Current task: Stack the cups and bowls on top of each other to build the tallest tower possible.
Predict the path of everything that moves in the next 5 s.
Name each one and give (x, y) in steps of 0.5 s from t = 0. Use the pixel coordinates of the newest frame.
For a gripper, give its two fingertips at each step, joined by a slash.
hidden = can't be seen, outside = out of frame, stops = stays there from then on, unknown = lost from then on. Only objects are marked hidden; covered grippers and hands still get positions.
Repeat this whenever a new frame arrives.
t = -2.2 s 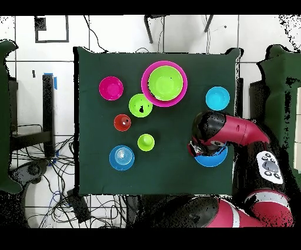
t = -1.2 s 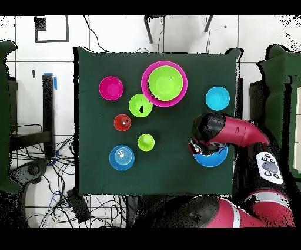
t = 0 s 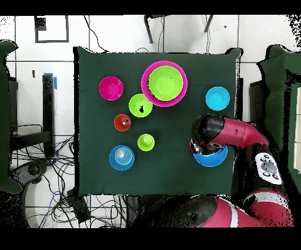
gripper: (196, 151)/(204, 148) (195, 152)/(203, 149) (194, 153)/(202, 149) (193, 153)/(202, 149) (192, 154)/(200, 151) (189, 158)/(197, 155) (186, 163)/(194, 159) (186, 162)/(193, 159) stops

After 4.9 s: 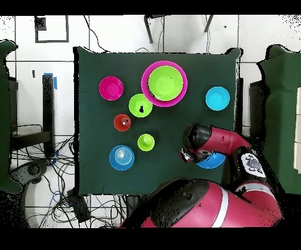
gripper: (186, 161)/(193, 157) (186, 160)/(193, 157) (186, 161)/(194, 158) (187, 162)/(195, 159) (189, 162)/(196, 158) (190, 157)/(198, 154) (191, 156)/(198, 153) (191, 156)/(198, 153) (191, 156)/(199, 152) (192, 154)/(199, 151) (192, 153)/(199, 149)

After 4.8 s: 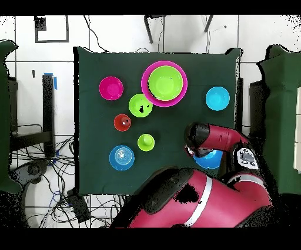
large blue bowl: (209, 152) (210, 153) (210, 153) (211, 153) (216, 151) (218, 151) (216, 145) (208, 139) hidden hidden hidden
gripper: (192, 153)/(199, 149) (192, 152)/(199, 149) (192, 152)/(200, 149) (192, 152)/(200, 149) (198, 149)/(200, 149) (199, 149)/(200, 148) (199, 147)/(199, 147) (191, 146)/(191, 146) (183, 144)/(183, 144) (177, 140)/(177, 140) (174, 134)/(174, 134)

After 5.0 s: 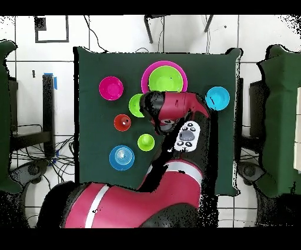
large blue bowl: hidden hidden hidden (180, 121) (182, 118) hidden hidden (172, 92) (169, 93) (166, 88) (164, 80)
gripper: (174, 134)/(174, 134) (172, 130)/(172, 130) (168, 125)/(168, 125) (164, 126)/(164, 126) (169, 119)/(169, 119) (170, 111)/(170, 111) (162, 98)/(162, 98) (155, 96)/(155, 96) (149, 99)/(149, 99) (145, 94)/(145, 94) (143, 84)/(143, 84)

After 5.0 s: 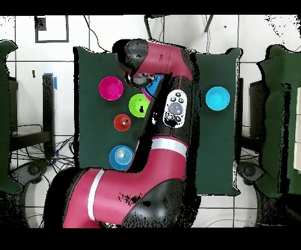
large blue bowl: (164, 80) (165, 75) (166, 66) (162, 64) (163, 73) (173, 90) (181, 97) (181, 99) (180, 101) (177, 99) (173, 96)
gripper: (143, 84)/(143, 84) (144, 80)/(144, 80) (147, 73)/(147, 73) (145, 69)/(145, 69) (146, 80)/(146, 80) (157, 96)/(157, 96) (170, 106)/(170, 106) (167, 106)/(167, 106) (167, 109)/(167, 109) (164, 107)/(164, 107) (160, 104)/(160, 104)

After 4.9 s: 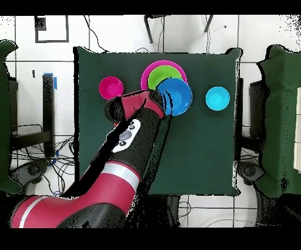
large blue bowl: (173, 97) (173, 95) (174, 91) (174, 88) (173, 87) (173, 88) (173, 91) (171, 91) (164, 91) stops
gripper: (161, 104)/(161, 104) (160, 102)/(160, 102) (161, 98)/(161, 98) (159, 93)/(159, 93) (159, 92)/(159, 92) (158, 90)/(158, 90) (158, 93)/(158, 93) (156, 94)/(156, 94) (151, 94)/(151, 94) (149, 94)/(149, 94) (151, 93)/(151, 93)

